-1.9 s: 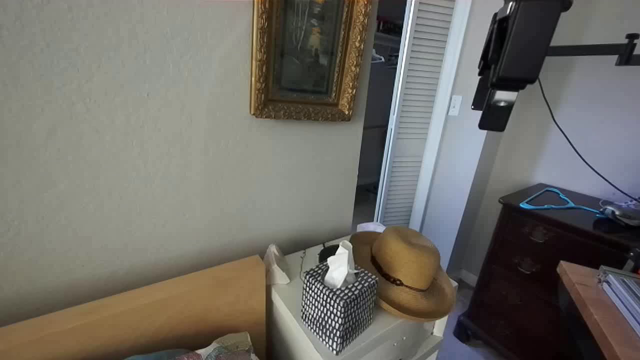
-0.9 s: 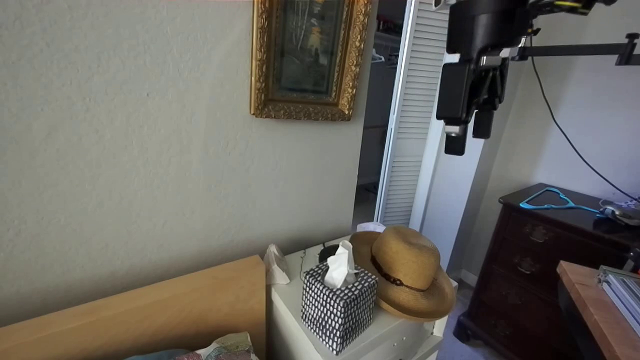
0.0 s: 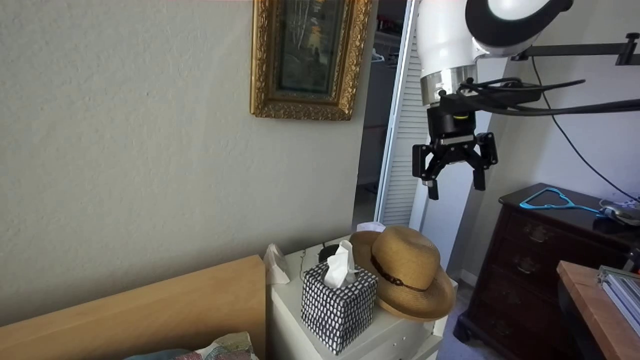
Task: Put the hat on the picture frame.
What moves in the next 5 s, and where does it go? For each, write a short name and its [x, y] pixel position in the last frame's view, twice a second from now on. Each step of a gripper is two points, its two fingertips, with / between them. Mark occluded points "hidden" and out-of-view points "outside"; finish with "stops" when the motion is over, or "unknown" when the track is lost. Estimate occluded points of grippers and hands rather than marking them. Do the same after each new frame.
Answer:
tan straw hat: [402, 272] [402, 272] [402, 272] [402, 272] [402, 272] [402, 272] [402, 272] [401, 272] [397, 266] [402, 248] [408, 211]
gripper: [478, 189]/[436, 198] [477, 195]/[434, 202] [459, 203]/[418, 206] [435, 211]/[399, 209] [426, 218]/[392, 215] [417, 228]/[384, 225] [410, 235]/[382, 233] [398, 233]/[387, 233] [395, 232]/[392, 232] [408, 214]/[406, 214] [419, 179]/[417, 179]

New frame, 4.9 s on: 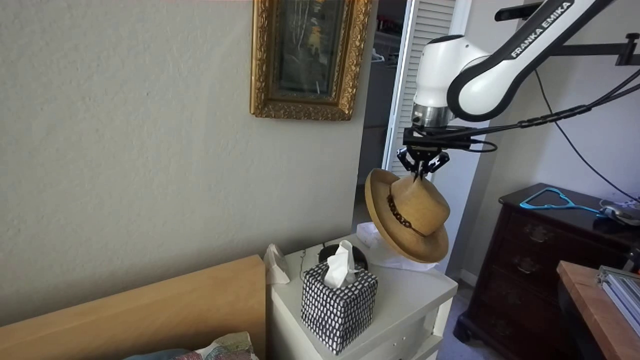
tan straw hat: [408, 215] [411, 183] [412, 152] [413, 117] [413, 73] [412, 31] [405, 3] [393, 1] [391, 0] hidden [386, 0]
gripper: [418, 183]/[415, 183] [425, 153]/[423, 153] [430, 122]/[428, 122] [435, 103]/[433, 102] [435, 67]/[433, 66] [437, 5]/[435, 3] outside outside outside outside outside

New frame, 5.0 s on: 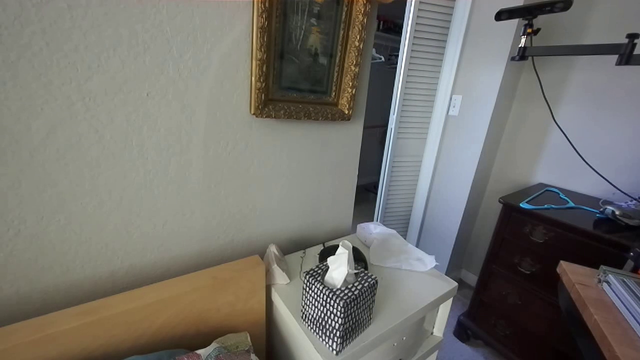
gripper: outside outside outside outside outside outside outside outside outside [473, 12]/[450, 16] [493, 32]/[478, 39]

